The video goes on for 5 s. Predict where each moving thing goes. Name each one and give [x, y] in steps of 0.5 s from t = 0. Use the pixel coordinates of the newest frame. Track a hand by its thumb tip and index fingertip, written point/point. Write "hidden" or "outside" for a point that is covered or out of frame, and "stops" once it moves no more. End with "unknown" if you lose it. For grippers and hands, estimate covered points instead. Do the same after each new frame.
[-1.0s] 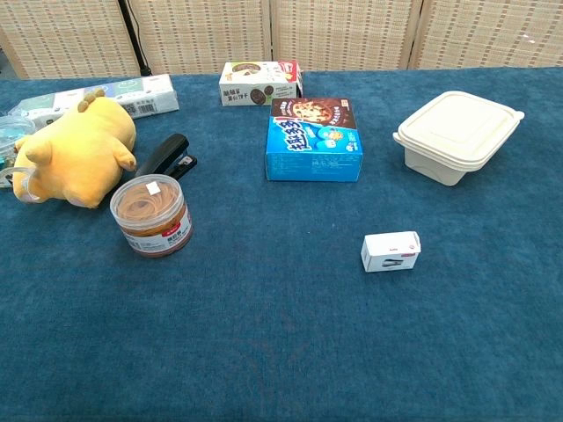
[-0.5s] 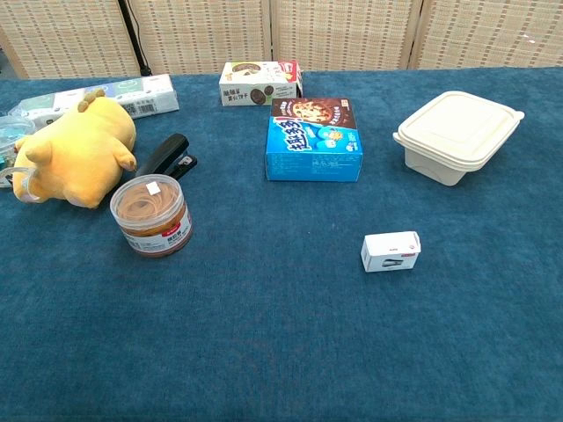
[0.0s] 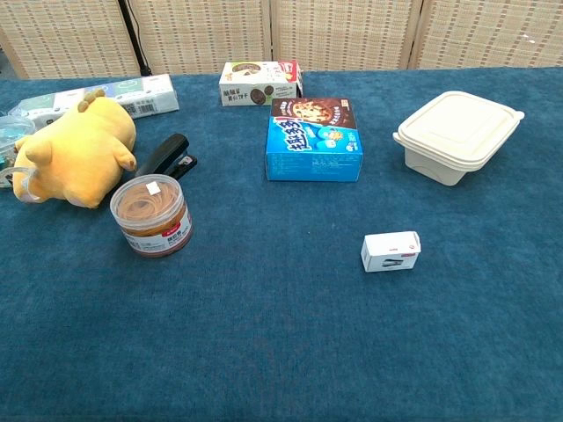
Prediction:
robot hand: outside [31, 102]/[54, 59] [107, 114]/[137, 74] [131, 144]/[162, 104] [113, 176]/[160, 130] [86, 197]/[151, 145] [91, 140]/[149, 90] [116, 134]/[155, 92] [112, 167]/[154, 124] [90, 196]/[148, 147] [72, 201]/[145, 147]

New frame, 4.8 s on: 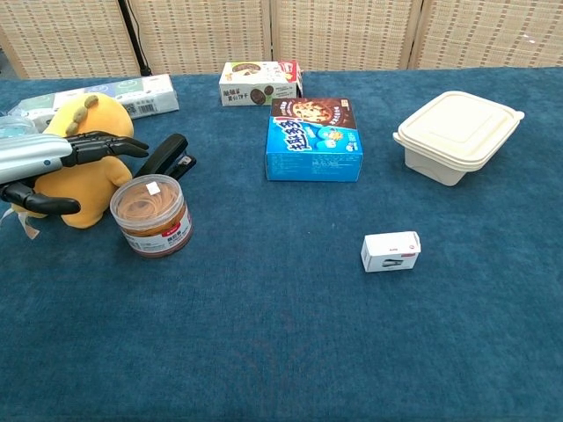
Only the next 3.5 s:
robot hand: [78, 207]/[147, 155] [62, 193]/[143, 136] [66, 149]/[140, 87] [97, 169]/[154, 114] [117, 188]/[164, 140] [93, 206]/[158, 153] [67, 182]/[147, 126] [27, 113]/[102, 65]

